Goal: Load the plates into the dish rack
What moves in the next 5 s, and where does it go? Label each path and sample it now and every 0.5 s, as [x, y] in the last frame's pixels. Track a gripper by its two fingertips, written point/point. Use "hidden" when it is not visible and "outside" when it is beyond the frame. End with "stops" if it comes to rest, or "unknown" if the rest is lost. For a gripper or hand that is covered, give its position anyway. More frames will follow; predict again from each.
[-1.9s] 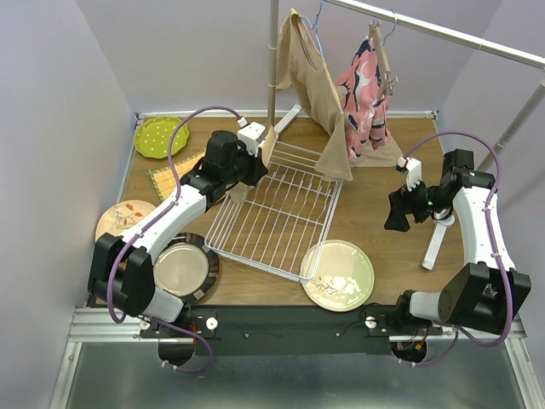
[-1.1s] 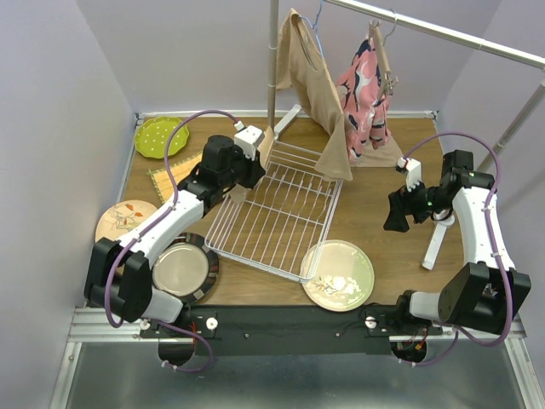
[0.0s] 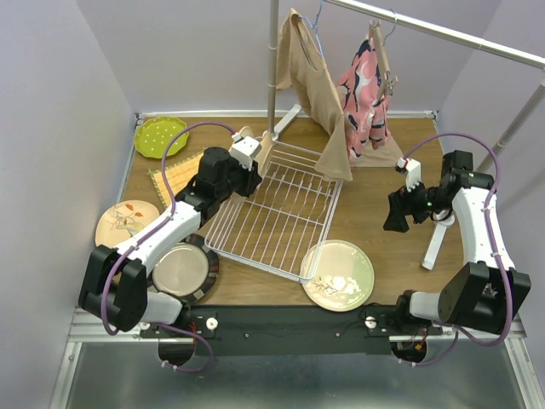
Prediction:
cream and pale green plate with sprig: [337, 275] [337, 275] [337, 275] [337, 275] [337, 275] [337, 275] [337, 275] [338, 275] [353, 262] [370, 242] [379, 227]
robot's left gripper: [257, 175]/[262, 178] [252, 172]/[259, 176] [249, 161]/[260, 168] [245, 145]/[258, 152] [235, 130]/[255, 141] [229, 137]/[249, 147] [227, 143]/[247, 153] [227, 143]/[247, 153] [230, 142]/[250, 152] [255, 142]/[271, 155] [301, 163]/[312, 180]
robot's right gripper: [384, 227]/[401, 213] [384, 227]/[400, 214] [383, 228]/[400, 215] [383, 227]/[399, 214] [377, 239]/[388, 226] [364, 256]/[371, 248] [362, 260]/[367, 256] [365, 259]/[365, 259] [383, 245]/[383, 245] [398, 219]/[398, 219] [405, 207]/[405, 207]

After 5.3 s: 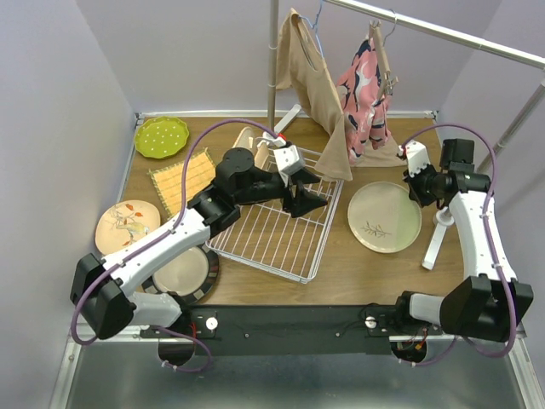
cream and pale green plate with sprig: [385, 217] [388, 219] [387, 220] [387, 220] [387, 221] [385, 222] [385, 224] [381, 223] [364, 217] [342, 205] [319, 193]
robot's left gripper: [320, 180]/[328, 200] [341, 187]/[346, 208] [357, 189]/[360, 211] [370, 185]/[370, 207] [366, 183]/[367, 204] [370, 187]/[370, 208] [373, 204]/[373, 207] [368, 208]/[368, 209] [350, 197]/[350, 199] [319, 195]/[320, 197] [296, 183]/[297, 184]
robot's right gripper: [411, 196]/[411, 196] [414, 195]/[414, 195] [410, 196]/[410, 196] [407, 194]/[407, 194] [405, 195]/[405, 195] [402, 197]/[402, 197] [399, 202]/[399, 202] [394, 196]/[407, 181] [387, 179]/[406, 164] [383, 166]/[402, 152] [379, 190]/[392, 167]

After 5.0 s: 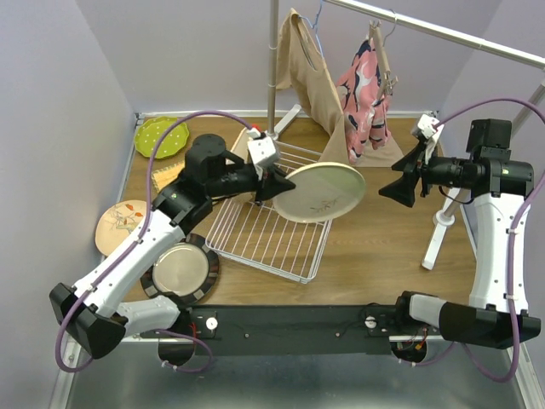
cream and pale green plate with sprig: [319, 193] [317, 189] [315, 185] [315, 188] [315, 195] [316, 201] [312, 201] [313, 201] [309, 198] [307, 197] [310, 203]
robot's left gripper: [296, 183]/[297, 184] [287, 182]/[288, 183] [282, 172]/[282, 172] [281, 184]/[281, 183] [286, 191]/[287, 190] [286, 194]/[287, 193] [282, 197]/[283, 195] [280, 197]/[281, 196] [278, 195]/[278, 193] [275, 194]/[280, 181] [249, 164]/[261, 169]
robot's right gripper: [379, 190]/[392, 167] [375, 213]/[382, 184] [371, 214]/[384, 181] [368, 211]/[382, 178] [361, 222]/[370, 189] [328, 234]/[329, 204] [321, 220]/[323, 201] [323, 212]/[324, 206] [318, 209]/[319, 205] [318, 204]/[319, 198] [325, 213]/[327, 207]

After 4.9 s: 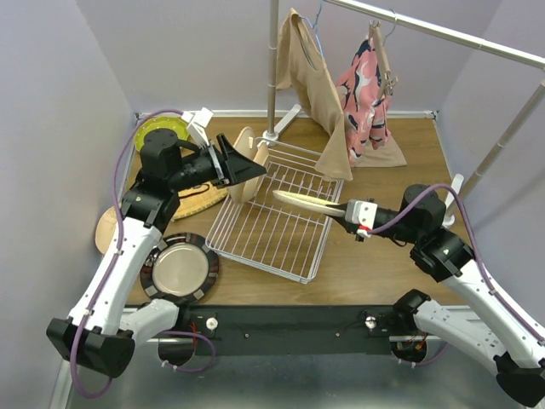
cream and pale green plate with sprig: [310, 203] [310, 202] [302, 207] [302, 212] [267, 197] [266, 185] [272, 163] [275, 159] [273, 159] [272, 160] [270, 173]
robot's left gripper: [255, 171]/[266, 169] [240, 164]/[253, 191] [282, 181]/[285, 208] [283, 206]/[284, 212] [261, 197]/[263, 202] [262, 177]/[265, 180] [273, 153]/[277, 154] [278, 150]/[282, 151] [282, 151]/[285, 153] [280, 154]/[284, 156] [277, 166]/[280, 167]
robot's right gripper: [324, 211]/[325, 205] [321, 208]/[323, 203] [313, 212]/[314, 206] [313, 216]/[313, 207] [323, 200]/[337, 168] [336, 190]/[360, 166] [338, 191]/[363, 173] [341, 191]/[366, 174] [344, 189]/[370, 173] stops

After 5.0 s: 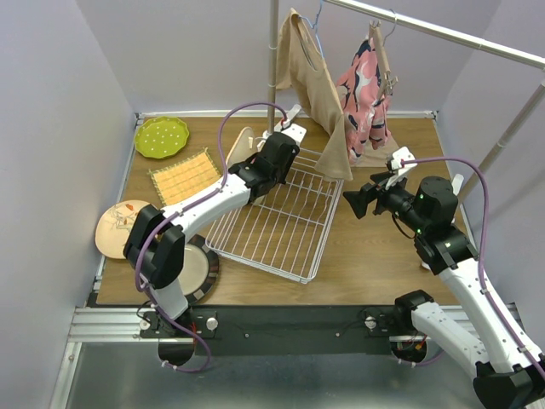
green polka-dot plate: [161, 137] [161, 137] [161, 137] [161, 137] [161, 137] [161, 137] [161, 137] [161, 137] [164, 134] [171, 130] [171, 117]
robot's left gripper: [277, 166]/[280, 167] [277, 160]/[287, 164] [258, 118]/[276, 124] [167, 135]/[182, 130] [144, 145]/[152, 133] [149, 148]/[155, 135] [161, 159]/[164, 147] [166, 160]/[167, 154] [164, 156]/[164, 156] [163, 154]/[163, 154] [155, 136]/[155, 136]
robot's right gripper: [345, 191]/[371, 176] [345, 192]/[371, 176] [344, 196]/[368, 178] [337, 212]/[357, 191] [334, 218]/[353, 197] [335, 214]/[354, 195] [335, 212]/[355, 194] [336, 210]/[356, 192] [338, 209]/[358, 190] stops

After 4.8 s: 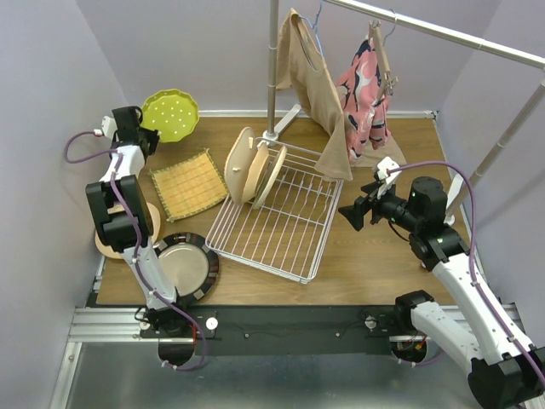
green polka-dot plate: [169, 116] [175, 118] [197, 118] [242, 124] [270, 137] [294, 150] [313, 164] [322, 162] [328, 164] [329, 170] [328, 172]
robot's left gripper: [156, 138]/[156, 138] [157, 139]/[157, 139] [175, 142]/[175, 142] [215, 142]/[215, 142] [243, 148]/[243, 148] [261, 159]/[261, 159] [277, 167]/[277, 167] [276, 164]/[282, 164] [238, 147]/[259, 164] [271, 167]/[283, 195] [305, 188]/[306, 212]
robot's right gripper: [340, 207]/[361, 188] [338, 206]/[358, 186] [334, 203]/[351, 181] [335, 194]/[350, 168] [330, 166]/[348, 156] [329, 155]/[346, 157] [330, 154]/[340, 158] [338, 156]/[341, 158] [350, 160]/[353, 163] [349, 166]/[352, 170] [348, 166]/[351, 170]

